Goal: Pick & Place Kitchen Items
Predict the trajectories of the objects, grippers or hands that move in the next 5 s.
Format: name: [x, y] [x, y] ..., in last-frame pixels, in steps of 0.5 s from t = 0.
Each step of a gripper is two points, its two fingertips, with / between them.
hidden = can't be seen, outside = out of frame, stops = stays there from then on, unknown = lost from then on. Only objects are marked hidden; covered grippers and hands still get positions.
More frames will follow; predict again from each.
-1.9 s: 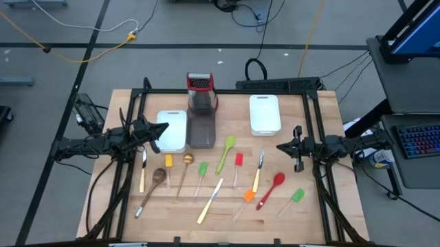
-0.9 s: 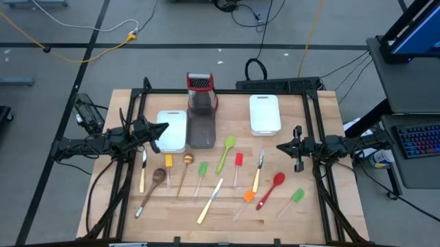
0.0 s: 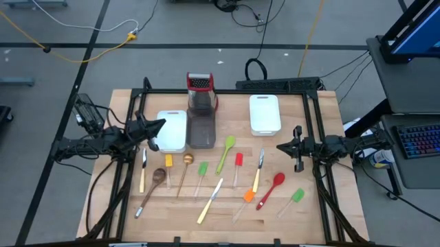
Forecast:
robot's left gripper: [165, 120]/[166, 121] [162, 115]/[166, 122] [162, 112]/[166, 120] [167, 118]/[171, 126] [168, 129]/[170, 136] [163, 139]/[166, 146] [162, 136]/[165, 143] [170, 143]/[173, 149] [176, 149]/[179, 156] [171, 163]/[175, 168] [159, 179]/[164, 184]
robot's right gripper: [276, 148]/[276, 147] [276, 147]/[276, 147] [276, 147]/[276, 147] [276, 147]/[276, 147] [276, 147]/[276, 147] [282, 141]/[282, 140] [278, 130]/[278, 130] [276, 135]/[276, 132] [272, 141]/[274, 134] [273, 137]/[275, 130] [273, 128]/[276, 122]

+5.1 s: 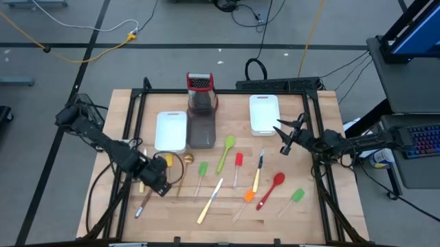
large dark wooden spoon: [151, 192] [151, 192] [151, 192] [152, 192] [156, 183] [162, 162] [168, 141] [167, 135] stops
robot's left gripper: [157, 183]/[162, 188] [148, 192]/[154, 196] [146, 191]/[152, 195] [150, 193]/[150, 194] [159, 194]/[159, 195] [165, 171]/[166, 172] [169, 142]/[170, 143] [165, 132]/[166, 133] [164, 135]/[165, 136] [159, 136]/[163, 139] [159, 137]/[163, 140]
robot's right gripper: [273, 127]/[276, 121] [272, 126]/[276, 120] [270, 136]/[272, 130] [266, 138]/[267, 131] [264, 137]/[266, 131] [263, 138]/[264, 131] [261, 139]/[262, 133] stops

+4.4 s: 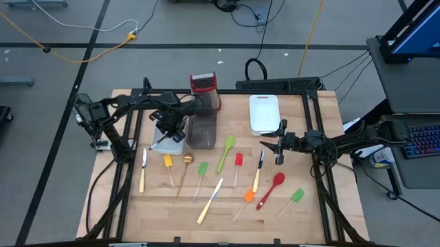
robot's left gripper: [161, 135]/[165, 138] [159, 137]/[163, 140] [160, 140]/[164, 143] [171, 148]/[175, 151] [177, 158]/[181, 161] [175, 169]/[180, 171] [183, 171]/[188, 174] [183, 172]/[188, 175] [183, 174]/[187, 177] stops
robot's right gripper: [259, 141]/[260, 135] [260, 140]/[260, 134] [260, 139]/[261, 133] [261, 138]/[263, 132] [262, 137]/[264, 130] [261, 133]/[262, 127] [246, 128]/[248, 122] [241, 127]/[243, 121] stops

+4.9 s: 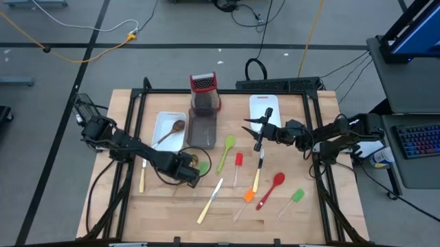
small light wooden spoon: [185, 174] [184, 175] [176, 161] [173, 145] [168, 133] [168, 131] [170, 131] [171, 131] stops
robot's left gripper: [184, 177]/[184, 177] [184, 177]/[184, 177] [175, 161]/[175, 161] [174, 142]/[174, 142] [163, 132]/[163, 132] [164, 134]/[164, 135] [167, 134]/[168, 134] stops

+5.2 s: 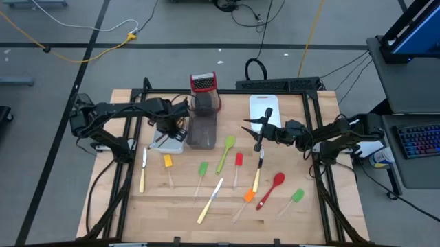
red spoon: [271, 190] [271, 190] [271, 190] [271, 190] [271, 190] [271, 190] [271, 190] [271, 190] [271, 190] [269, 189] [264, 184]
robot's left gripper: [169, 135]/[172, 137] [172, 139]/[175, 141] [184, 131]/[188, 133] [194, 133]/[197, 136] [207, 133]/[210, 137] stops
robot's right gripper: [241, 126]/[243, 120] [241, 126]/[243, 120] [241, 126]/[243, 120] [241, 128]/[242, 123] [241, 139]/[242, 133] [252, 182]/[248, 176] [265, 202]/[260, 197] [263, 205]/[258, 201] [262, 206]/[257, 202] [260, 205]/[257, 203] [256, 203]/[254, 201]

